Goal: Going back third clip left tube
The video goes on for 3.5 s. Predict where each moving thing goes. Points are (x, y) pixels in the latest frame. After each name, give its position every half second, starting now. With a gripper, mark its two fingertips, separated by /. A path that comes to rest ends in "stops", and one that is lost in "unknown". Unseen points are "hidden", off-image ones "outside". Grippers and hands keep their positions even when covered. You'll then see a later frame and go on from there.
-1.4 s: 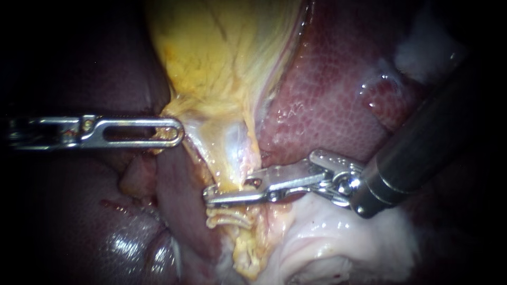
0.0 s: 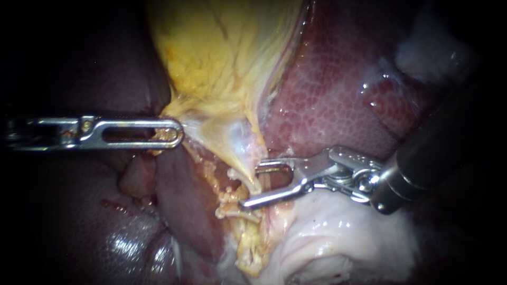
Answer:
white surgical clip: (244, 180) (254, 182) (243, 185) (234, 186) (235, 183) (240, 183) (247, 185) (252, 187)
yellow gallbladder with duct: (227, 82) (229, 83) (227, 83) (226, 83) (226, 84) (229, 85) (235, 86) (240, 87)
left gripper: (183, 133)/(179, 138) (185, 134)/(181, 138) (183, 133)/(180, 138) (182, 133)/(178, 138) (182, 134)/(178, 138) (193, 136)/(190, 141) (212, 141)/(208, 144) (227, 144)/(223, 147)
right gripper: (245, 168)/(241, 207) (253, 168)/(252, 208) (229, 176)/(231, 217) (228, 173)/(233, 214) (256, 159)/(264, 200) (276, 150)/(285, 193) (290, 146)/(300, 190) (301, 143)/(312, 188)

